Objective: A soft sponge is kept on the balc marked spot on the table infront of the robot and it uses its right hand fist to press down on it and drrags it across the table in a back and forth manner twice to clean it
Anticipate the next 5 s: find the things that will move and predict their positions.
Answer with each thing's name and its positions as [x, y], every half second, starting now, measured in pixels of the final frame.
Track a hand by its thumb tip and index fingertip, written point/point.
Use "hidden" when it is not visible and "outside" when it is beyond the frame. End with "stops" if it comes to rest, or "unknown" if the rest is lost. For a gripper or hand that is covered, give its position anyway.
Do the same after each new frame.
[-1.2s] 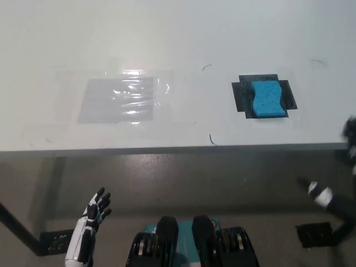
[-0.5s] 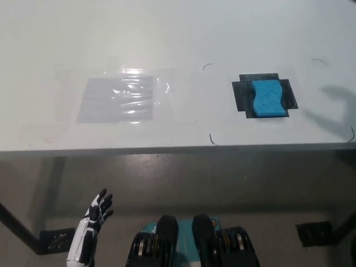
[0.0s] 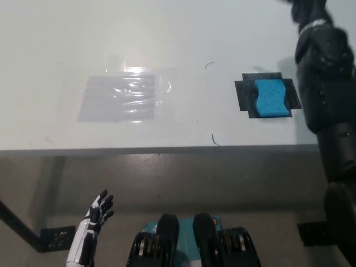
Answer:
blue sponge: [268, 98] [268, 99] [269, 101] [267, 103] [234, 108] [171, 121] [184, 123] [275, 104] hidden hidden [319, 106]
right robot hand: outside [244, 66]/[261, 58] [251, 88]/[260, 77] [249, 91]/[258, 80] [212, 95]/[229, 86] [144, 109]/[172, 98] [159, 113]/[185, 99] [258, 96]/[280, 81] outside outside [300, 86]/[327, 88]

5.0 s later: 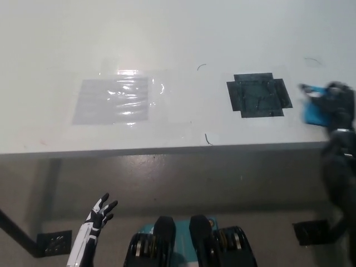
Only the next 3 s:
blue sponge: [319, 106] [266, 105] [261, 103] [265, 100] [269, 99] stops
left robot hand: [99, 214]/[107, 194] [101, 219]/[110, 199] [102, 223]/[110, 204] [102, 226]/[110, 208] [102, 228]/[110, 209] [103, 227]/[111, 209] [104, 222]/[113, 204]
right robot hand: [300, 86]/[327, 88] [251, 93]/[267, 84] [244, 98]/[262, 72] [252, 104]/[283, 65] [265, 129]/[308, 82] [271, 213]/[313, 158] [260, 246]/[292, 196]

